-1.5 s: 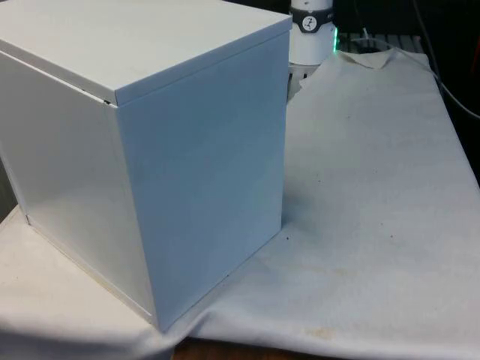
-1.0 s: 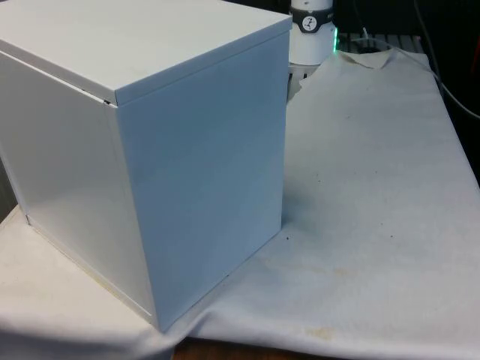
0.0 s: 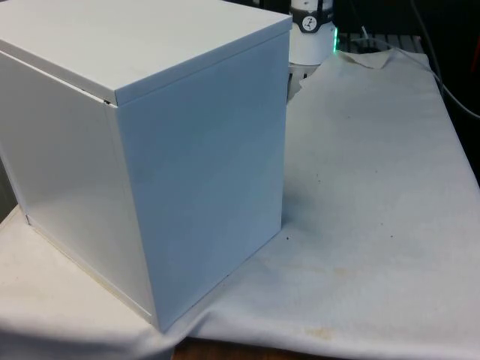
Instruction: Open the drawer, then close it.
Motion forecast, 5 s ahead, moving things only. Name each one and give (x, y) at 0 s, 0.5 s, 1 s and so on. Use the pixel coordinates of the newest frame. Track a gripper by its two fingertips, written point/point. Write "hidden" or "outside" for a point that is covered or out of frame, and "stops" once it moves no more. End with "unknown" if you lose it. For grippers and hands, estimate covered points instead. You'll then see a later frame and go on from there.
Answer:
black robot gripper: (260, 15)/(319, 22) (253, 15)/(311, 22) (246, 14)/(303, 22) (240, 15)/(297, 24) (239, 18)/(295, 27) (238, 22)/(294, 31) (233, 24)/(288, 33) (226, 25)/(281, 35) (219, 25)/(274, 36) (214, 25)/(268, 36) (209, 25)/(262, 36)

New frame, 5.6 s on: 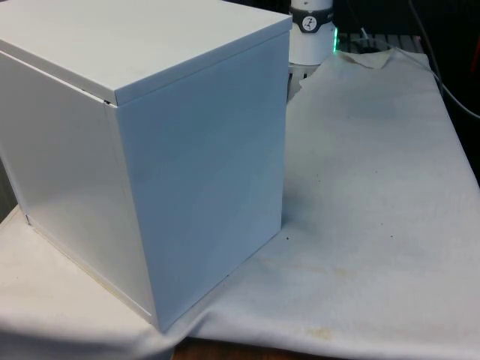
black robot gripper: (203, 24)/(255, 35) (205, 25)/(249, 34) (208, 25)/(243, 33) (210, 25)/(237, 31) (215, 26)/(233, 30) (220, 27)/(230, 29) (224, 27)/(231, 29) (227, 28)/(235, 29) (230, 28)/(238, 29) (239, 27)/(246, 28) (252, 24)/(259, 25)

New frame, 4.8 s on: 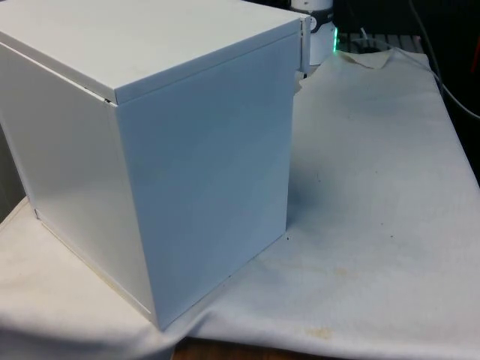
white drawer: (163, 51) (177, 47) (197, 42) (217, 36) (229, 33) (240, 30) (244, 31) stops
black robot gripper: (247, 25)/(254, 26) (259, 22)/(266, 24) (275, 19)/(283, 21) (292, 16)/(300, 18) (303, 14)/(311, 16) (313, 12)/(320, 14) (309, 15)/(330, 20) (301, 16)/(335, 22) (293, 16)/(340, 25) (287, 16)/(341, 27) (281, 16)/(335, 27)

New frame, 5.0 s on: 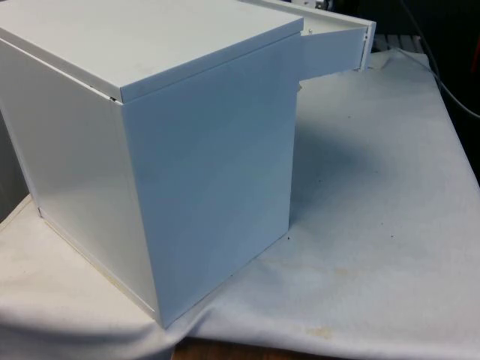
white drawer: (244, 34) (244, 34) (244, 34) (244, 34) (239, 35) (225, 36) (215, 36) (206, 39) (196, 42) (180, 47) (164, 52)
black robot gripper: (281, 16)/(335, 27) (272, 16)/(326, 27) (263, 16)/(316, 27) (256, 16)/(308, 27) (248, 16)/(299, 26) (236, 13)/(287, 22) (227, 11)/(279, 21) (220, 13)/(271, 23) (212, 16)/(263, 25) (201, 18)/(252, 28) (189, 21)/(240, 31)

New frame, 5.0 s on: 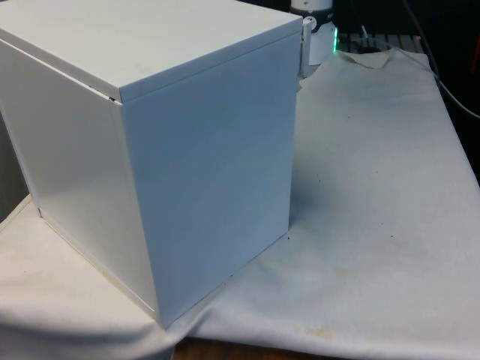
black robot gripper: (190, 21)/(241, 31) (180, 22)/(231, 32) (179, 22)/(229, 32) (179, 21)/(229, 31) (179, 19)/(229, 28) (181, 12)/(232, 22) outside outside outside outside outside

